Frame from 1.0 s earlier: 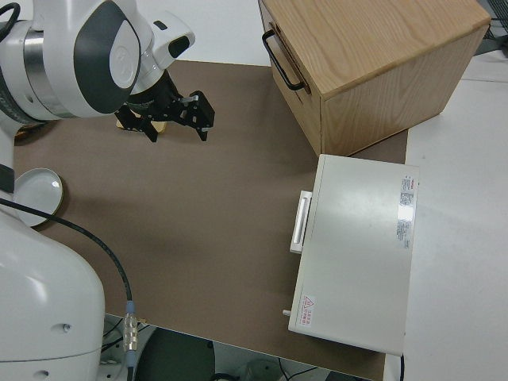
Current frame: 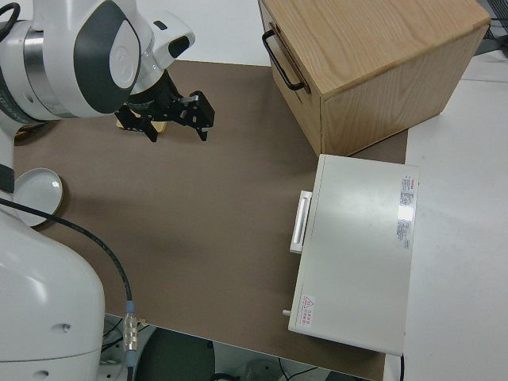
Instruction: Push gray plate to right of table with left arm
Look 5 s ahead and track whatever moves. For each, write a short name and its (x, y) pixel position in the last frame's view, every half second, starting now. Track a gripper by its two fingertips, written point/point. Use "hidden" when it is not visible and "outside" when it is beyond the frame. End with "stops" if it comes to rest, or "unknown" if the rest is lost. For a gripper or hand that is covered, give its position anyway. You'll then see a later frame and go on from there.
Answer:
gray plate: (33, 198) (33, 198) (33, 198) (33, 198) (33, 198) (33, 197) (32, 197) (43, 197) (69, 198) (98, 201) (118, 203)
left gripper: outside outside outside (14, 197)/(0, 208) (16, 198)/(3, 207) (17, 198)/(7, 205) (15, 198)/(9, 202) (23, 201)/(20, 203) (47, 206)/(43, 207) (76, 212)/(72, 214) (96, 213)/(86, 217)

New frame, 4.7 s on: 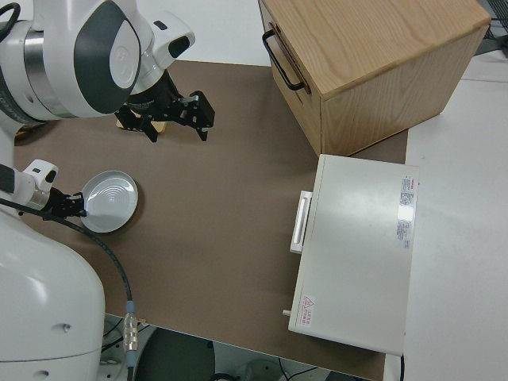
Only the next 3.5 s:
gray plate: (108, 202) (122, 203) (137, 204) (150, 206) stops
left gripper: (86, 214)/(82, 216) (101, 212)/(89, 218) (117, 209)/(95, 219) (131, 206)/(102, 221) outside outside outside outside

